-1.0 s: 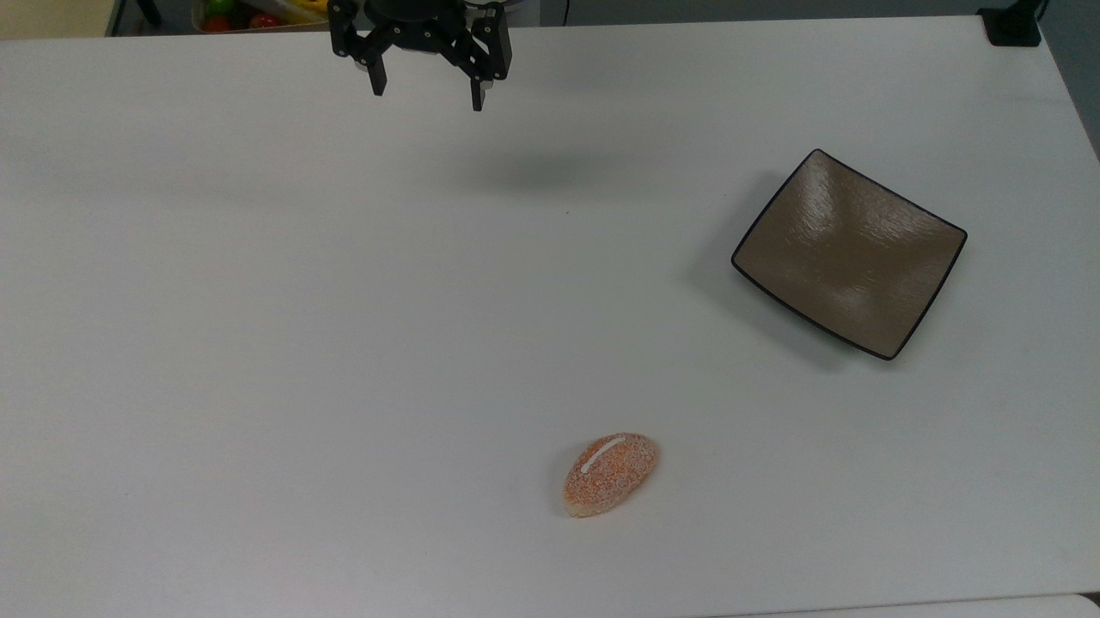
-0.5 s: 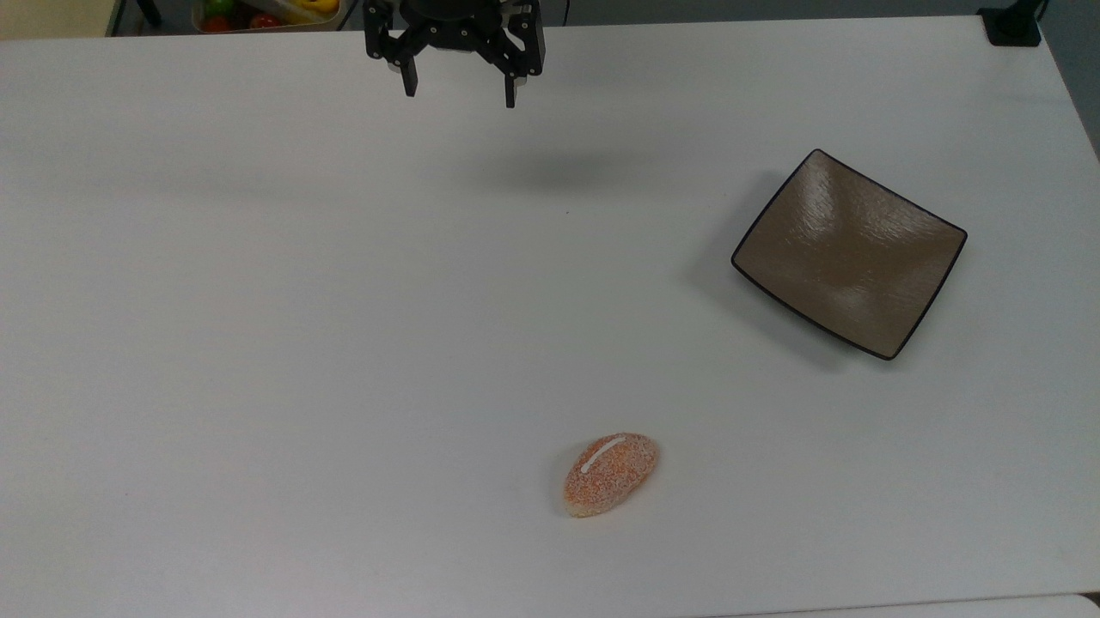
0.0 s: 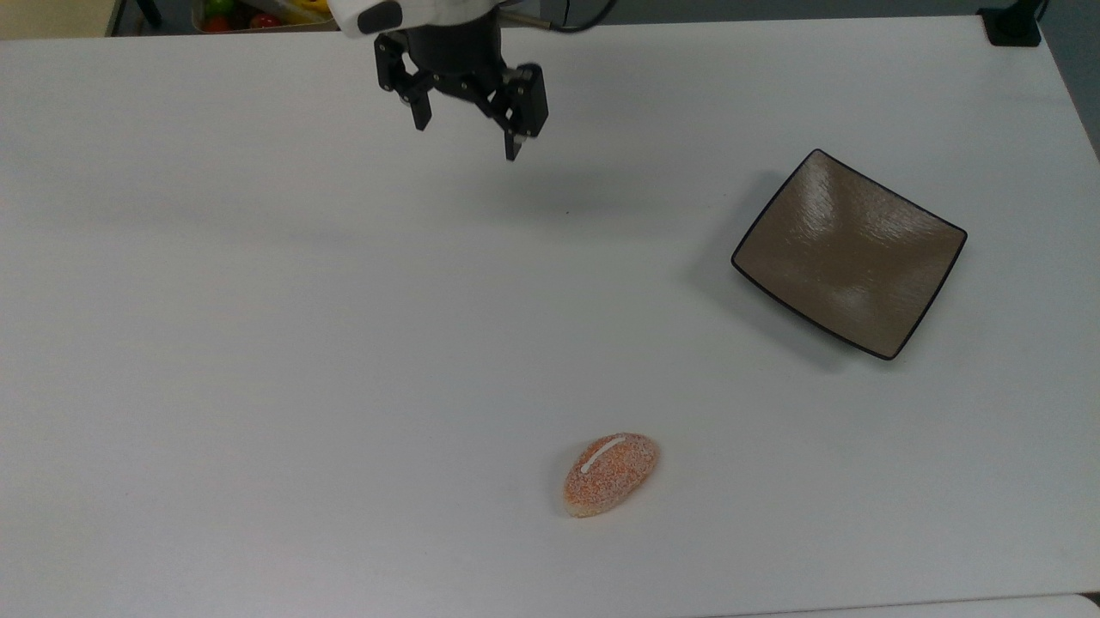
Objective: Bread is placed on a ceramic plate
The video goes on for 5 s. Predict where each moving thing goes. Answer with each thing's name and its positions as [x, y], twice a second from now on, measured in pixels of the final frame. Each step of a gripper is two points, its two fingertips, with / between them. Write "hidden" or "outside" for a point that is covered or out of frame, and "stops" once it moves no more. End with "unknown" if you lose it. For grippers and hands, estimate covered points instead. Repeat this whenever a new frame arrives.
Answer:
sesame bread roll: [610, 474] [610, 474] [610, 474] [610, 474] [610, 474] [610, 474] [610, 474] [596, 476] [605, 479] [696, 410] [812, 313]
gripper: [426, 124]/[508, 152] [470, 229]/[536, 275] [496, 300]/[553, 351] [551, 375]/[609, 423] [564, 413]/[621, 459] [574, 427]/[631, 470] [583, 436]/[642, 476] [596, 460]/[626, 480] [603, 464]/[632, 481] [689, 403]/[725, 417] [805, 301]/[843, 310]

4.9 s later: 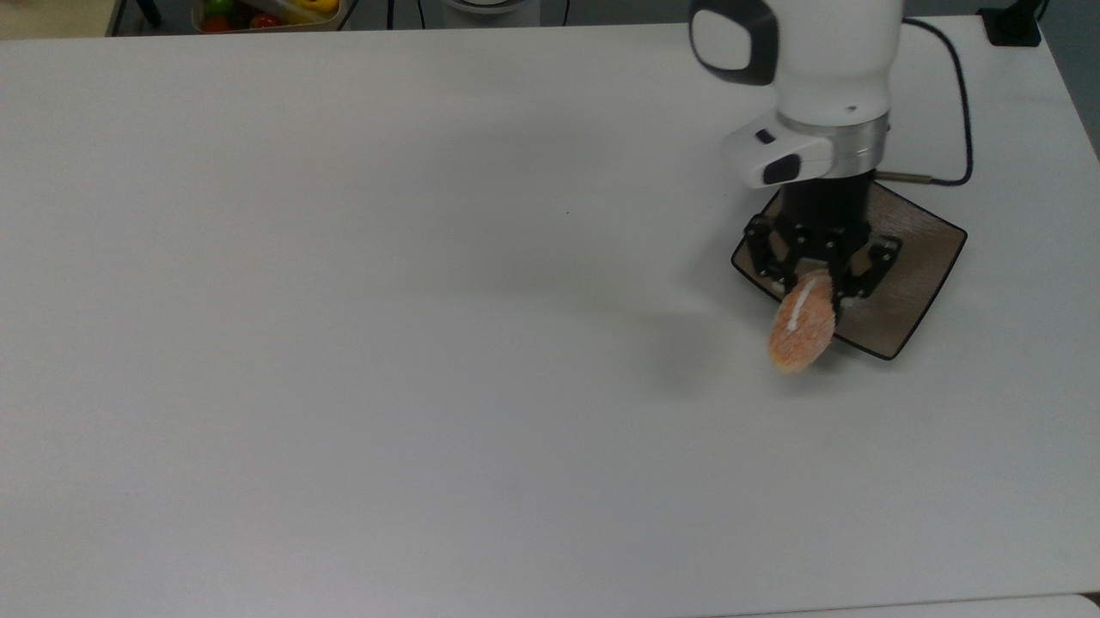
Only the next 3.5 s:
sesame bread roll: [803, 321] [867, 266] [862, 262] [846, 264] stops
gripper: [794, 311]/[832, 320] [870, 243]/[910, 249] [841, 237]/[914, 249] [832, 235]/[912, 250] [746, 196]/[828, 211] [598, 121]/[678, 128] [472, 93]/[560, 106] [428, 92]/[517, 104]

